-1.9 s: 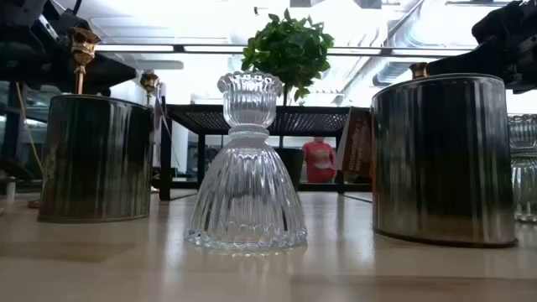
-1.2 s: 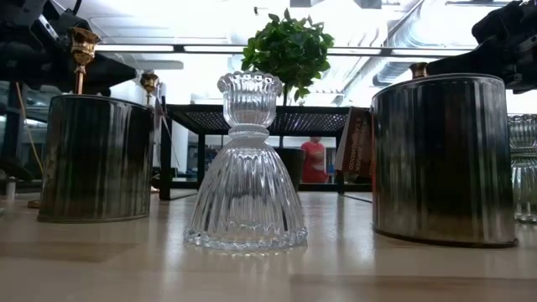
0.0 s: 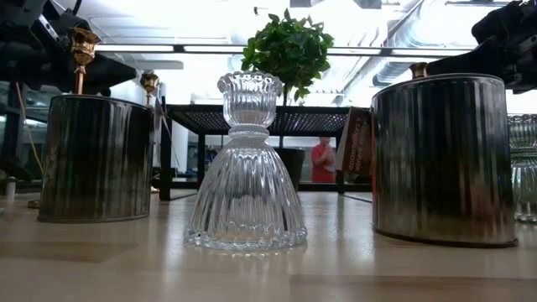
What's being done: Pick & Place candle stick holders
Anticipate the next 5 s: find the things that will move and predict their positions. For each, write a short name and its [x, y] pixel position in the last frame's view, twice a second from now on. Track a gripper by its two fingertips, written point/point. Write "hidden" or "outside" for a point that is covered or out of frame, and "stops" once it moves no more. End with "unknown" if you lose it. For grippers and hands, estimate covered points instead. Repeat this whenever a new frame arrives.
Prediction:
robot's right gripper: [426, 71]/[426, 71] [426, 71]/[426, 71] [426, 71]/[426, 71] [426, 71]/[426, 71] [425, 71]/[425, 71] [417, 77]/[417, 77] [413, 87]/[413, 87] [413, 85]/[413, 85] [432, 55]/[432, 55] [522, 91]/[522, 91] [535, 99]/outside

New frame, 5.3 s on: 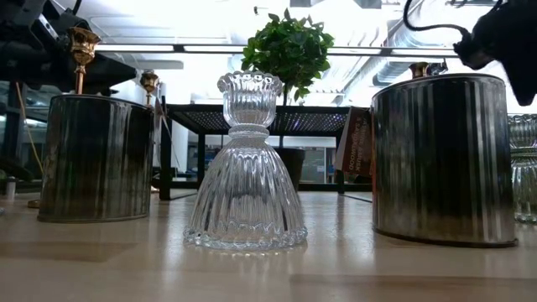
silver tin candle with label: hidden hidden hidden hidden hidden hidden hidden [412, 48] [378, 62] [344, 77] [326, 88]
robot's right gripper: [523, 108]/outside [505, 127]/outside [506, 139]/outside [526, 169]/outside [533, 173]/outside [520, 139]/outside [467, 57]/[482, 80] [396, 37]/[407, 57] [351, 82]/[366, 88] [329, 83]/[346, 93] [320, 87]/[337, 97]

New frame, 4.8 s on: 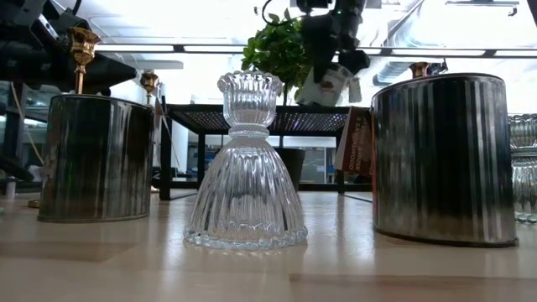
silver tin candle with label: [324, 86] [329, 91] [334, 92] stops
robot's right gripper: [319, 83]/[336, 94] [321, 89]/[338, 97] [328, 93]/[345, 99] [329, 93]/[346, 99] [326, 99]/[342, 104] [325, 99]/[342, 104] [325, 95]/[343, 101] [322, 93]/[340, 99] [327, 70]/[346, 80] [343, 41]/[363, 52] [348, 4]/[359, 25]

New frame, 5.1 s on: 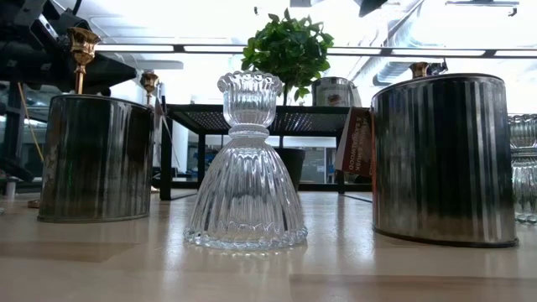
robot's right gripper: outside/[361, 20] outside/[356, 21] [366, 49]/[373, 65] [368, 56]/[377, 72] [381, 87]/[391, 99] [416, 103]/[415, 111] [409, 65]/[418, 103] [436, 49]/[439, 102] [527, 32]/[456, 88] outside/[464, 98] [527, 59]/[423, 102]

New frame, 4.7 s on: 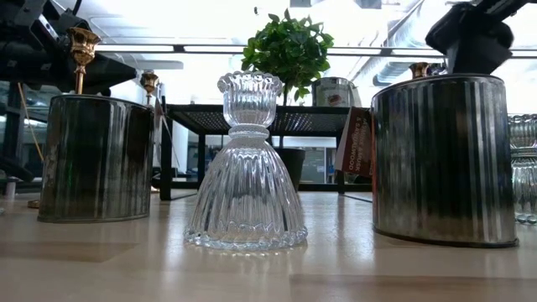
silver tin candle with brown tag: [442, 159] [442, 159] [442, 159] [443, 159] [448, 159] [449, 159] [437, 159] [392, 134] [340, 103] [287, 72] [284, 79]
robot's right gripper: outside/[453, 96] [524, 64]/[419, 110] outside/[428, 129] [508, 115]/[400, 133] [509, 125]/[393, 140] [504, 119]/[383, 134] [479, 127]/[383, 140] [395, 82]/[352, 102] [290, 25]/[305, 41] [272, 59]/[299, 68] [271, 79]/[299, 86]

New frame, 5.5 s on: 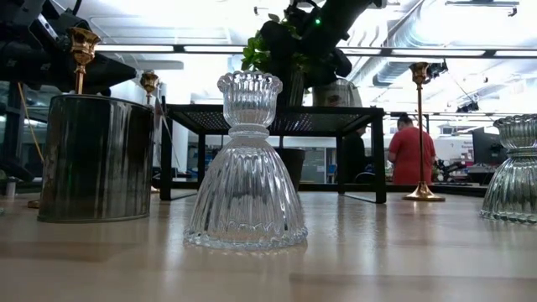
robot's right gripper: [269, 81]/[298, 88] [264, 76]/[294, 86] [261, 73]/[289, 77] [266, 65]/[293, 62] [267, 61]/[293, 55] [263, 46]/[289, 39] [266, 49]/[276, 53] [275, 74]/[275, 74] [277, 86]/[277, 86] stops

